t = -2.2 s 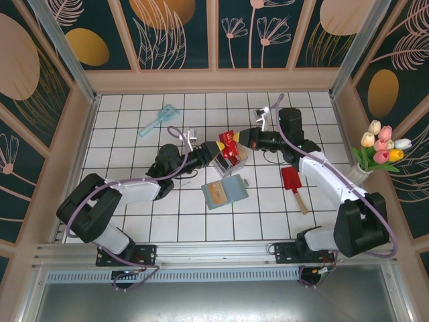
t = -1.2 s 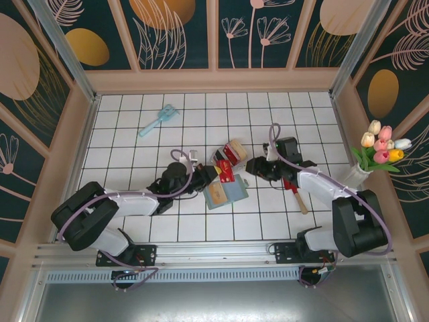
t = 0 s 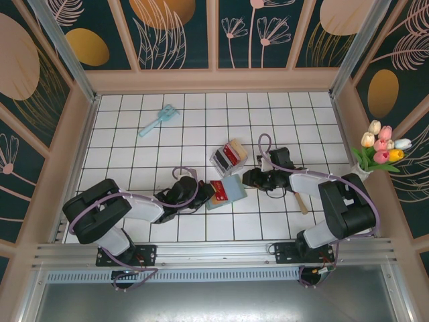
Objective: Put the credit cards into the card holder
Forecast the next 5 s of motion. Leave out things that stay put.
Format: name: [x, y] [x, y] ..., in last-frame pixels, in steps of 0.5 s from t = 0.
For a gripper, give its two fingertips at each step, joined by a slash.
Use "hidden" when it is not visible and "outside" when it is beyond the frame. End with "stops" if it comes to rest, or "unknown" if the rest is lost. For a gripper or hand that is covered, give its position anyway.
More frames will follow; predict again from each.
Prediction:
red credit card: [219, 191] [222, 191] [229, 189] stops
robot's left gripper: [214, 190]/[215, 190] [217, 191]/[217, 191] [224, 189]/[225, 188] [226, 189]/[231, 186] [208, 180]/[217, 174] [196, 161]/[203, 153] [204, 162]/[210, 153] [206, 161]/[212, 152] [206, 161]/[212, 152] [206, 161]/[211, 152] [200, 162]/[206, 154]
robot's right gripper: [242, 181]/[248, 183] [242, 182]/[247, 184] [241, 185]/[245, 186] [240, 184]/[246, 186] [239, 158]/[248, 159] [221, 159]/[229, 156] [219, 161]/[228, 156] [222, 160]/[230, 154] [223, 158]/[229, 154] [225, 155]/[227, 154] [225, 149]/[225, 149]

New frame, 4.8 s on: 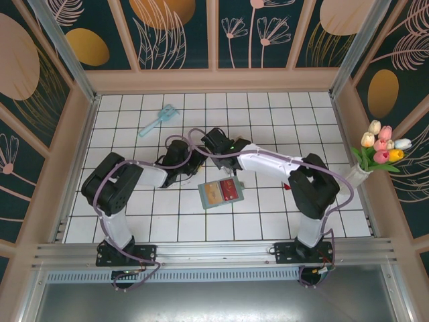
robot's left gripper: [202, 162]/[208, 154] [199, 154]/[205, 146] [217, 140]/[219, 137] [221, 140]/[221, 140] [216, 149]/[220, 145] [197, 183]/[207, 176] [196, 192]/[208, 186] [198, 193]/[209, 186] [199, 192]/[210, 186] [204, 188]/[210, 184] [209, 183]/[212, 181]
robot's right gripper: [225, 152]/[226, 152] [238, 135]/[238, 135] [231, 135]/[231, 135] [231, 137]/[233, 138] [234, 142]/[234, 143] [233, 174]/[234, 174] [240, 177]/[240, 177] stops

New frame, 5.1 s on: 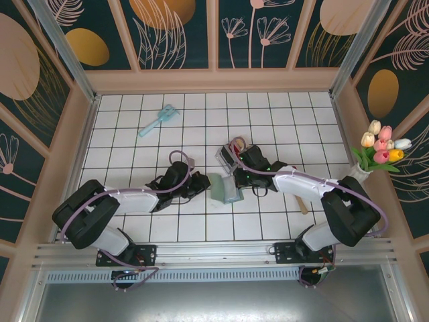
black credit card: hidden [240, 174] [228, 179] [222, 184] [224, 177] [230, 176] [233, 177] [232, 178] [231, 179] [229, 181] [231, 178]
robot's left gripper: [210, 183]/[211, 182] [203, 186]/[204, 186] [202, 188]/[203, 188] [194, 183]/[200, 178] [203, 179]/[209, 175] [204, 183]/[209, 180] [204, 185]/[209, 182] stops
robot's right gripper: [240, 177]/[240, 177] [243, 172]/[243, 172] [233, 176]/[233, 176] [223, 182]/[223, 182] [223, 181]/[223, 181] [235, 174]/[235, 174] [237, 179]/[237, 179] [231, 180]/[231, 180] [236, 177]/[236, 177] [233, 180]/[234, 180] [234, 176]/[234, 176]

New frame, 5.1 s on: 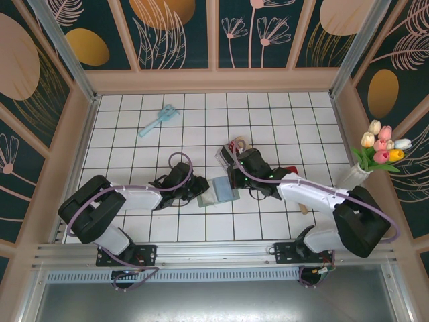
black credit card: [231, 177] [231, 182] [228, 181] [221, 178] [217, 178] [221, 187] [217, 190] [212, 190] stops
robot's left gripper: [203, 188]/[208, 185] [203, 188]/[208, 186] [204, 188]/[208, 186] [198, 186]/[203, 183] [188, 187]/[198, 181] [194, 191]/[201, 186] stops
robot's right gripper: [234, 176]/[234, 176] [234, 180]/[234, 180] [231, 181]/[231, 181] [220, 179]/[220, 179] [220, 178]/[220, 178] [224, 185]/[224, 185] [220, 189]/[220, 189] [214, 189]/[216, 190] [216, 188]/[220, 188] [214, 189]/[217, 190] [215, 181]/[220, 181]

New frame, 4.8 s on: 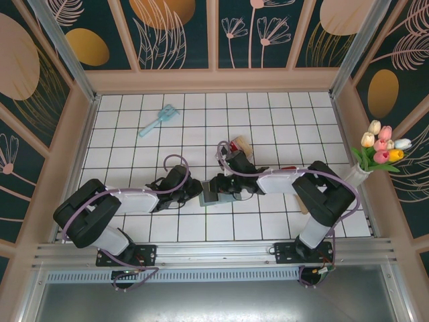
red credit card: [236, 153] [236, 153] [236, 153] [236, 153] [236, 153] [236, 153] [236, 153] [236, 153] [236, 153] [236, 153] [237, 144]
robot's left gripper: [197, 190]/[201, 187] [194, 180]/[203, 176] [213, 157]/[224, 151] [212, 158]/[222, 153] stops
robot's right gripper: [210, 188]/[213, 188] [238, 149]/[245, 149] [248, 138]/[258, 137] [235, 143]/[245, 140] [233, 149]/[242, 145] [233, 150]/[242, 145] [236, 149]/[242, 145] [236, 148]/[242, 145] [237, 147]/[240, 145] [237, 146]/[237, 146] [238, 139]/[238, 139]

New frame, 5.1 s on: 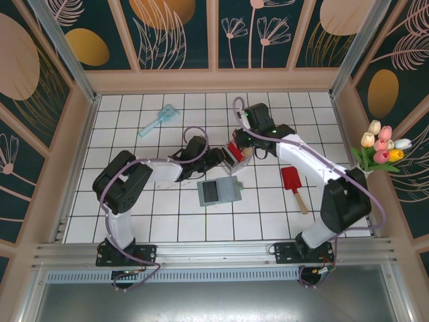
red credit card: [237, 142] [236, 134] [232, 136] [225, 150] [215, 182] [212, 187] [213, 187] [214, 187] [217, 188] [219, 190] [223, 190]
robot's left gripper: [213, 161]/[222, 156] [215, 142]/[222, 136] [223, 136]/[224, 133] [218, 146]/[218, 146] [209, 181]/[210, 180] [207, 186]/[207, 185] [209, 185]/[210, 185] [209, 185]/[209, 184] [214, 186]/[214, 185] [215, 189]/[215, 189] [216, 189]/[217, 188]
robot's right gripper: [240, 137]/[240, 137] [241, 130]/[241, 130] [235, 132]/[235, 132] [238, 139]/[241, 141] [236, 178]/[242, 179] [235, 181]/[242, 183] stops

